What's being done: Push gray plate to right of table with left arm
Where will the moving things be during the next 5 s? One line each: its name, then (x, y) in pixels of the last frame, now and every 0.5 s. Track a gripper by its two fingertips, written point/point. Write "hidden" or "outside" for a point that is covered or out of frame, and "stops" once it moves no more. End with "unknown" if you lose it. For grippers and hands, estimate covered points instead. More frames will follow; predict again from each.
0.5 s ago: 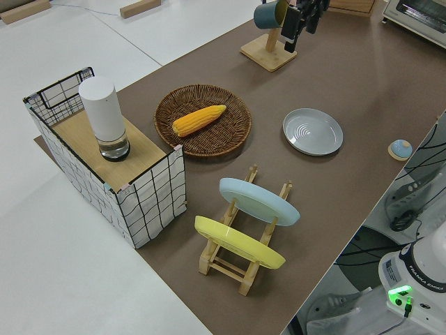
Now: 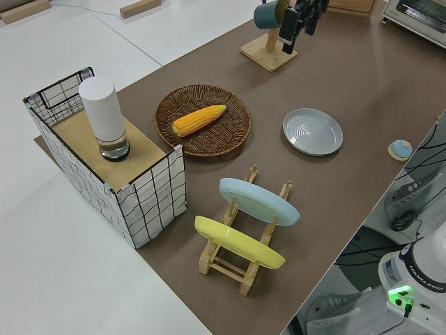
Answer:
gray plate: (313, 132) (313, 132) (313, 132) (313, 132) (313, 132) (313, 132) (313, 132) (313, 131) (312, 130) (320, 124) (332, 114)
black robot gripper: (287, 53)/(309, 34) (285, 68)/(306, 49) (282, 82)/(303, 63) (283, 106)/(304, 87) (286, 126)/(305, 108) (290, 142)/(305, 124) (294, 157)/(306, 140) (298, 159)/(306, 147) (302, 156)/(306, 150) (312, 147)/(314, 143) (325, 134)/(328, 131)

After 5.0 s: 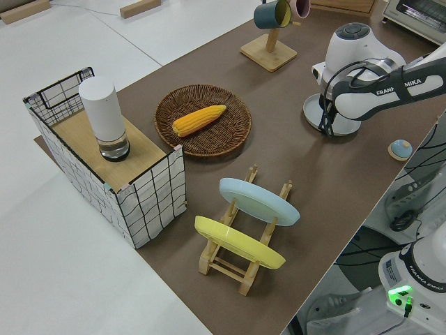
gray plate: (332, 114) (348, 103) (363, 93) (366, 87) (368, 82) (371, 77) stops
black robot gripper: (325, 134)/(328, 131) (342, 122)/(344, 119) (356, 110)/(359, 107) (359, 104)/(361, 102) (362, 99)/(364, 96) (363, 94)/(365, 91) (356, 94)/(359, 91) (350, 94)/(352, 91) (334, 90)/(337, 88) (312, 84)/(314, 82) (292, 76)/(295, 74)

